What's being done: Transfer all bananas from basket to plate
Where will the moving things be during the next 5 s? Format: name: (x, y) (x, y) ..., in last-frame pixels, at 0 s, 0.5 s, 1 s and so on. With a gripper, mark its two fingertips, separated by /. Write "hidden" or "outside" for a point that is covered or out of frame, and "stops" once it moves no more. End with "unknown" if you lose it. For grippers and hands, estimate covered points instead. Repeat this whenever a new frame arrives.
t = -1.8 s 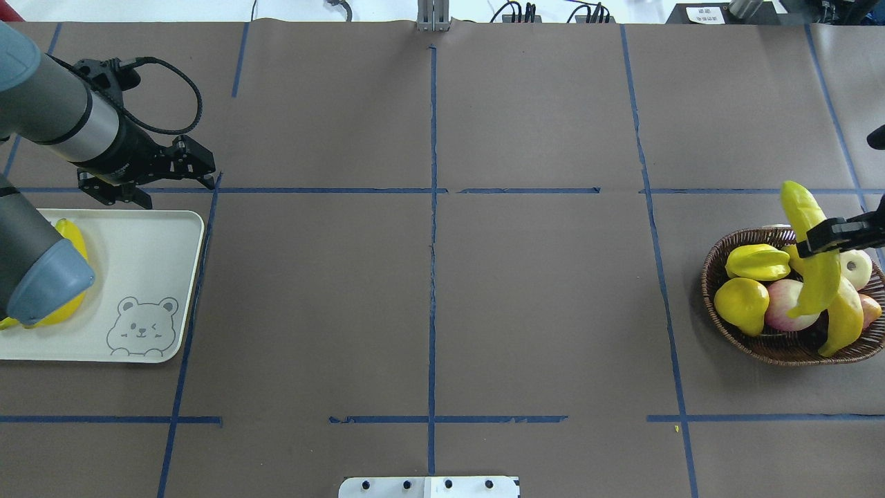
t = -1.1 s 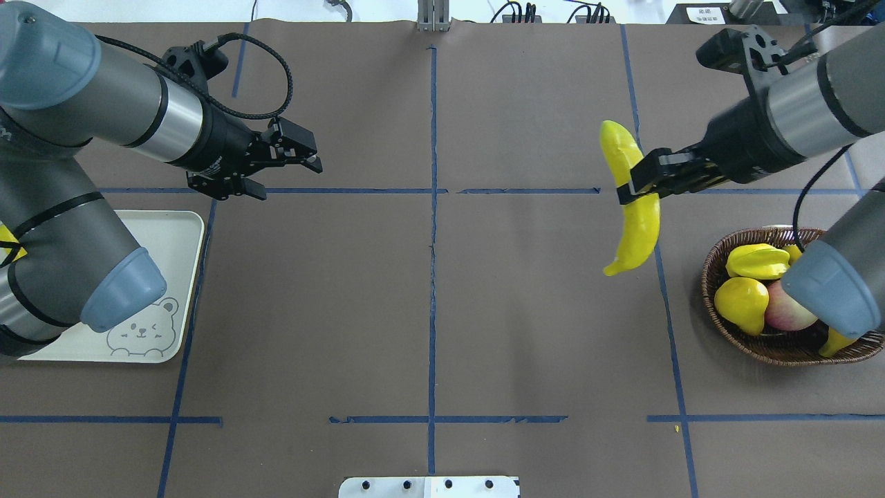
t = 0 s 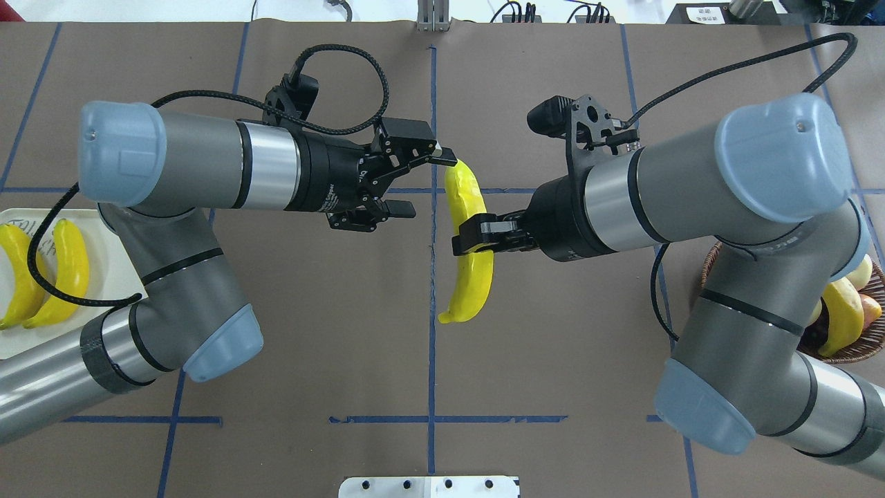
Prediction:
bright yellow banana: (469, 242) (464, 251) (463, 253) (463, 254) (453, 251) (393, 245) (293, 250) (180, 263) (130, 268) (114, 269) (100, 270)
robot's left gripper: (414, 208)/(452, 161) (430, 221)/(469, 174) (446, 238)/(483, 198) (460, 229)/(476, 211) (453, 225)/(468, 209) (403, 218)/(419, 204) (285, 225)/(304, 217) (164, 242)/(185, 237) (125, 250)/(146, 244) (100, 245)/(122, 240) (69, 233)/(118, 226)
robot's right gripper: (456, 246)/(480, 246) (449, 254)/(472, 254) (448, 256)/(472, 255) (448, 257)/(472, 256) (444, 257)/(490, 256) (500, 273)/(556, 273) (555, 285)/(609, 287) (581, 277)/(635, 281) (582, 276)/(636, 280) (580, 275)/(633, 280) (596, 272)/(650, 276)

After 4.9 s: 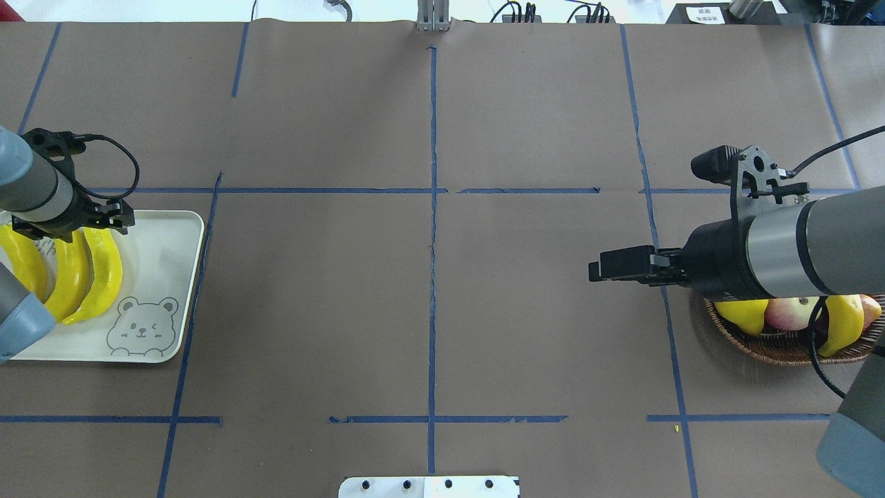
darker yellow banana: (834, 296) (834, 296) (834, 296) (834, 296) (834, 296) (837, 291) (854, 267) (864, 235) (767, 178) (605, 164) (490, 192)
robot's left gripper: (75, 237)/(118, 230) (66, 205)/(126, 195) (111, 186)/(170, 168) (156, 193)/(213, 170) (162, 193)/(219, 170) (162, 193)/(219, 170) (161, 194)/(219, 171) (165, 196)/(222, 174) (189, 199)/(246, 178) (241, 194)/(296, 167) (301, 186)/(346, 151)
robot's right gripper: (591, 273)/(645, 277) (668, 267)/(724, 267) (781, 278)/(838, 273) (818, 300)/(868, 295) (828, 309)/(878, 305) (829, 308)/(862, 306) (846, 298)/(867, 296) (878, 253)/outside (769, 180)/(785, 178) (601, 177)/(619, 177) (474, 211)/(495, 211)

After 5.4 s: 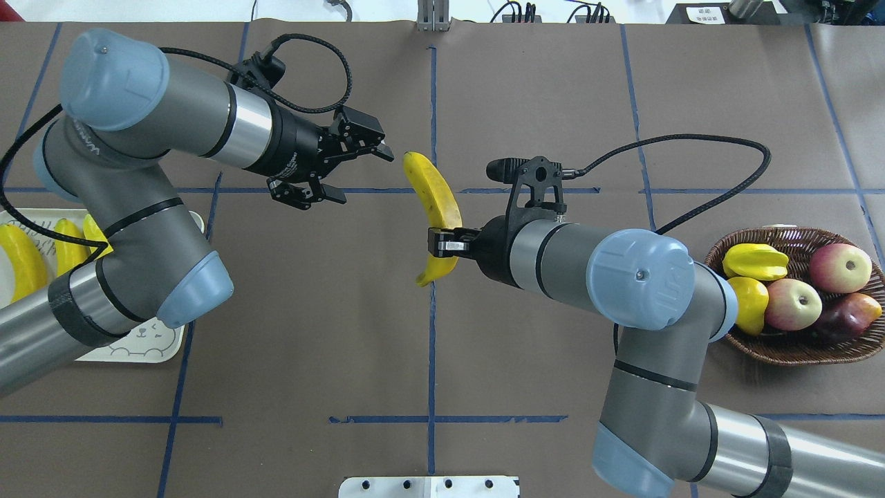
darker yellow banana: (437, 214) (424, 228) (422, 234) (422, 236) (416, 238) (406, 233) (332, 235) (223, 240) (157, 260) (136, 273) (139, 271)
robot's left gripper: (344, 195)/(388, 157) (373, 191)/(417, 152) (387, 212)/(430, 176) (399, 222)/(436, 192) (412, 217)/(430, 203) (408, 214)/(424, 201) (352, 194)/(367, 183) (224, 200)/(241, 192) (146, 243)/(164, 235) (131, 248)/(151, 240) (103, 239)/(155, 224)
robot's right gripper: (432, 234)/(455, 234) (417, 247)/(441, 246) (414, 250)/(438, 249) (413, 253)/(437, 252) (407, 263)/(432, 262) (397, 269)/(456, 266) (434, 279)/(495, 276) (471, 283)/(533, 280) (477, 280)/(538, 277) (479, 276)/(541, 273) (527, 248)/(588, 247)

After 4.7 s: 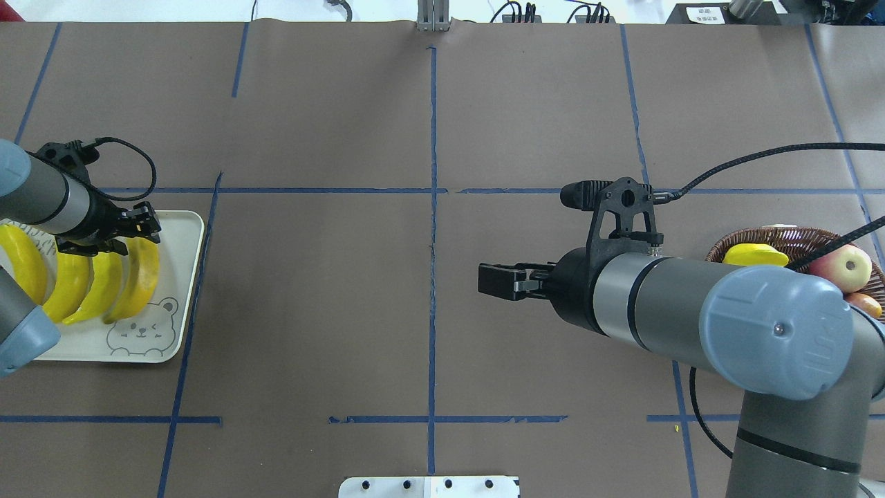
robot's left gripper: (125, 249)/(154, 238) (89, 226)/(144, 211) outside/(43, 188) outside outside outside outside outside outside stops
robot's right gripper: (485, 271)/(547, 269) (571, 230)/(634, 227) (746, 179)/(806, 165) outside outside outside outside outside outside outside outside

